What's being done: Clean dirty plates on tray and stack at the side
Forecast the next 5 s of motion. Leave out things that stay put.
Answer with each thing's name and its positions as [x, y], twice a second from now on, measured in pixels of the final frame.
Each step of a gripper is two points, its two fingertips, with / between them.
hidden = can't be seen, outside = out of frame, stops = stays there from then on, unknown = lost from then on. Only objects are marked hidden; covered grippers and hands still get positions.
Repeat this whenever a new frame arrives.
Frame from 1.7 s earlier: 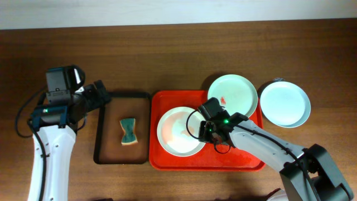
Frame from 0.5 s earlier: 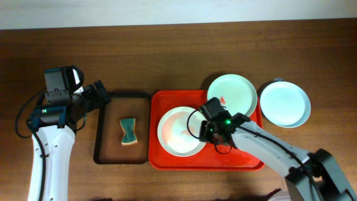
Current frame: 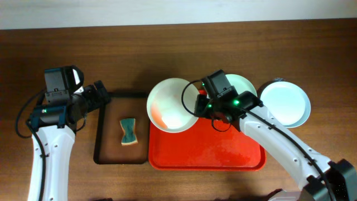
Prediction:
white plate: [173, 105] [154, 104] [141, 90] [130, 72] [134, 78] [140, 90] [226, 87] [284, 101] [285, 104] stops
pale green plate: [232, 98] [232, 98] [232, 98] [232, 98] [232, 98] [232, 98] [232, 98] [232, 98] [232, 98] [221, 104] [204, 115]
robot's right gripper: [200, 109]/[200, 109] [176, 107]/[176, 107] [160, 77]/[160, 77] [148, 68]/[148, 67] [148, 65]/[148, 65] [162, 88]/[162, 88] [275, 89]/[275, 89] [315, 119]/[315, 119] [256, 84]/[265, 84] [253, 89]/[253, 89] [220, 118]/[220, 118]

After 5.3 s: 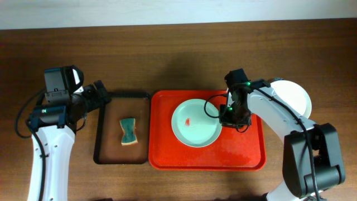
robot's left gripper: [77, 103]/[104, 90] [77, 103]/[104, 90] [77, 103]/[104, 90] [77, 103]/[104, 90] [89, 111]/[114, 98] [119, 124]/[133, 121] [113, 126]/[139, 121] [126, 132]/[131, 130] [126, 132]/[130, 132] [128, 124]/[128, 124] [133, 128]/[133, 128]
robot's right gripper: [223, 126]/[228, 126] [218, 126]/[220, 126] [212, 123]/[222, 124] [211, 118]/[226, 119] [212, 120]/[227, 122] [216, 124]/[220, 125] [218, 124]/[218, 124] [218, 124]/[218, 124] [217, 124]/[218, 124] [214, 123]/[217, 124] [215, 125]/[215, 125]

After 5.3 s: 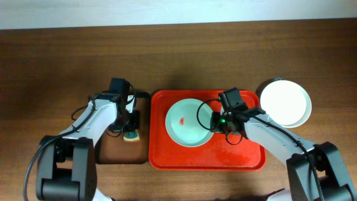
pale green plate: [190, 123] [186, 124] [186, 125] [182, 126] stops
green and yellow sponge: [132, 130] [128, 117] [139, 109] [168, 119] [170, 120] [172, 121] [183, 120] [172, 116] [176, 117] [178, 119] [146, 117]
robot's left gripper: [133, 128]/[133, 128] [130, 114]/[130, 114] [141, 107]/[141, 107] [171, 116]/[171, 116] [179, 114]/[179, 114] [175, 120]/[175, 120] [183, 116]/[183, 116] [174, 112]/[174, 112] [192, 127]/[192, 127] [178, 119]/[178, 119] [138, 106]/[138, 106]
robot's right gripper: [214, 125]/[215, 126] [211, 128]/[211, 128] [210, 128]/[210, 128] stops

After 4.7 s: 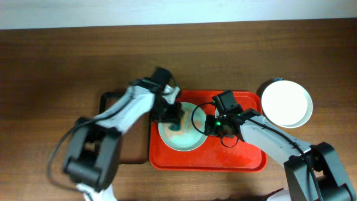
pale green plate: [183, 126] [183, 126] [183, 126] [183, 126] [183, 126] [185, 129] [180, 98] [140, 101] [131, 87] [131, 83] [133, 83]
green and yellow sponge: [176, 122] [137, 116] [142, 121] [133, 125] [126, 126] [126, 125] [126, 125] [126, 125] hidden hidden hidden
robot's left gripper: [180, 123]/[180, 123] [137, 118]/[137, 118] [147, 122]/[147, 122] [128, 122]/[128, 122] [89, 113]/[115, 101] [84, 114]/[109, 101] stops
robot's right gripper: [208, 130]/[208, 130] [208, 130]/[208, 130] [208, 130]/[208, 130] [204, 129]/[211, 130] [205, 128]/[212, 129] [209, 131]/[209, 131] [205, 99]/[205, 99] [167, 98]/[167, 98] [153, 87]/[153, 87] [149, 79]/[149, 79] [149, 79]/[149, 79]

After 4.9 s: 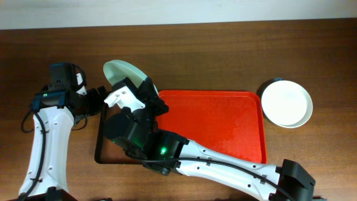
pale green plate: [131, 83] [142, 82] [153, 80] [237, 89] [286, 99] [286, 103] stops
robot's right gripper: [149, 79]/[149, 79] [149, 79]/[149, 79] [167, 79]/[167, 79] [262, 83]/[262, 83] [313, 119]/[313, 119] [279, 107]/[294, 114] [248, 106]/[269, 103] [247, 106]/[270, 103] [256, 94]/[284, 87] [279, 149]/[325, 134] [259, 124]/[301, 113]

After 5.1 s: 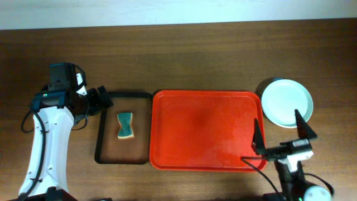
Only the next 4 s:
robot's left gripper: [84, 114]/[109, 100] [84, 114]/[109, 100] [84, 114]/[109, 100] [81, 111]/[107, 98] [62, 148]/[97, 141] [70, 120]/[104, 124] [91, 127]/[121, 126] stops
robot's right gripper: [257, 118]/[295, 110] [250, 122]/[280, 120] stops

